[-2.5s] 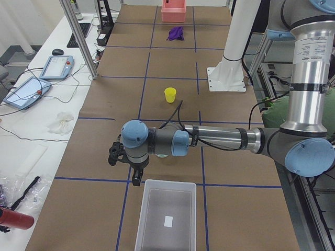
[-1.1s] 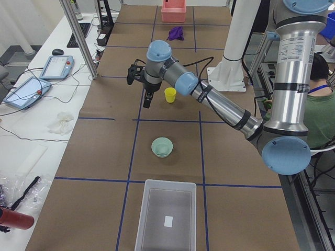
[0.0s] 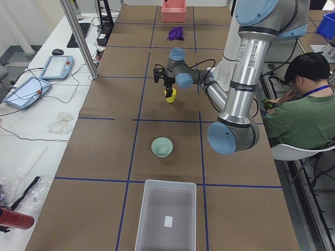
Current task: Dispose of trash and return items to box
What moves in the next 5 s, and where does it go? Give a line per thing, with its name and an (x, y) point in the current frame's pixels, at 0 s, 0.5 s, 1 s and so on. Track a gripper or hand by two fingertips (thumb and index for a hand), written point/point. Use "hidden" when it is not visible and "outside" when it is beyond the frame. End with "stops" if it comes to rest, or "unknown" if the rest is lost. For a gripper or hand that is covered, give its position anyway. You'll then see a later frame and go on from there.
yellow cup: (170, 95) (170, 95) (170, 95) (170, 93) (168, 90) (160, 83) (152, 77) (146, 80) (139, 96) (131, 118) (125, 135)
hand on the left: (270, 109)/(267, 110) (270, 109)/(267, 110) (270, 109)/(267, 110) (270, 109)/(267, 110) (270, 108)/(267, 109) (269, 106)/(266, 106) (269, 104)/(265, 102) (268, 103)/(264, 101) outside outside outside
hand on the right: (269, 100)/(264, 101) (268, 100)/(264, 101) (268, 100)/(264, 101) (268, 100)/(264, 101) (269, 100)/(265, 101) (270, 99)/(267, 99) (272, 99)/(269, 98) (271, 92)/(269, 90) outside outside outside
robot's left gripper: (167, 98)/(166, 87) (170, 99)/(168, 89) (172, 103)/(170, 94) (172, 101)/(171, 97) (169, 93)/(169, 93) (161, 81)/(161, 81) (151, 79)/(151, 79) (143, 85)/(143, 85) (137, 94)/(137, 93) (126, 116)/(127, 116) (124, 157)/(124, 157)
robot's right gripper: (167, 3)/outside (167, 3)/outside (167, 3)/outside (167, 3)/outside (166, 4)/(167, 1) (167, 13)/(168, 10) (174, 24)/(175, 21) (179, 31)/(179, 27) (180, 33)/(180, 30) (180, 31)/(180, 31) (179, 23)/(179, 23)

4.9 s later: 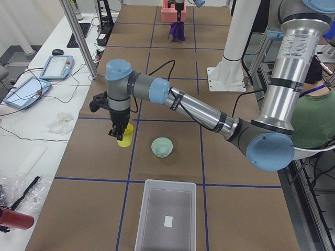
yellow cup: (125, 135) hidden hidden hidden hidden (172, 198) stops
purple cloth: (177, 31) (172, 24) (168, 17) (167, 11) (166, 8) (166, 7) (166, 5) (167, 4) (168, 2) (168, 3) (169, 5)
hand on the right: outside outside (272, 90)/(268, 90) (269, 94)/(265, 94) (268, 94)/(264, 95) (268, 93)/(264, 95) (269, 92)/(264, 94) (270, 91)/(267, 92) (272, 90)/(269, 90) stops
robot's left gripper: (122, 148)/(122, 148) (137, 190)/(137, 189) (158, 204)/(158, 203) (167, 204)/(167, 203) (170, 201)/(170, 201) (171, 203)/(171, 202) (163, 205)/(167, 190) (157, 192)/(164, 175) (150, 173)/(157, 156) (151, 158)/(157, 142) (158, 158)/(163, 142)
robot's right gripper: (179, 25)/(179, 24) (174, 16)/(174, 16) (170, 10)/(171, 10) (170, 5)/(170, 5) (170, 2)/(170, 2) (169, 0)/outside outside outside outside outside outside

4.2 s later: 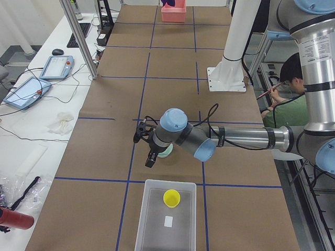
pale green bowl: (162, 147) (162, 147) (162, 147) (162, 147) (163, 147) (165, 145) (166, 143) (157, 158) (148, 174) (139, 189) (147, 214)
purple cloth: (168, 2) (168, 4) (169, 7) stops
robot's left gripper: (148, 164)/(154, 148) (155, 157)/(160, 142) (160, 158)/(165, 142) (159, 159)/(163, 145) (155, 161)/(158, 149) (158, 156)/(158, 155) (167, 148)/(167, 148) (163, 149)/(163, 148) (148, 164)/(148, 163) (132, 202)/(132, 201) (145, 227)/(146, 226)
robot's right gripper: outside outside outside outside outside outside outside (168, 5)/(168, 1) (170, 8)/(170, 4) (171, 7)/(171, 3) (169, 5)/(168, 1)

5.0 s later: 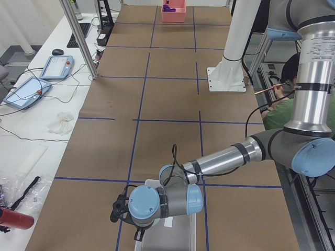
pale green bowl: (148, 216) (157, 225) (166, 233) stops
hand on the right: (277, 86)/(274, 86) (277, 86)/(273, 86) (276, 86)/(273, 86) (277, 86)/(273, 86) (277, 86)/(274, 86) (278, 85)/(274, 85) (278, 84)/(274, 83) (278, 83)/(275, 82) (274, 84)/(270, 84) (269, 85)/(266, 86) (265, 86)/(262, 87)
robot's left gripper: (147, 228)/(147, 227) (160, 237)/(160, 236) (157, 245)/(161, 229) (140, 230)/(149, 208) (127, 201)/(140, 182) (135, 190)/(145, 171) (139, 185)/(145, 166) (143, 179)/(146, 160) stops

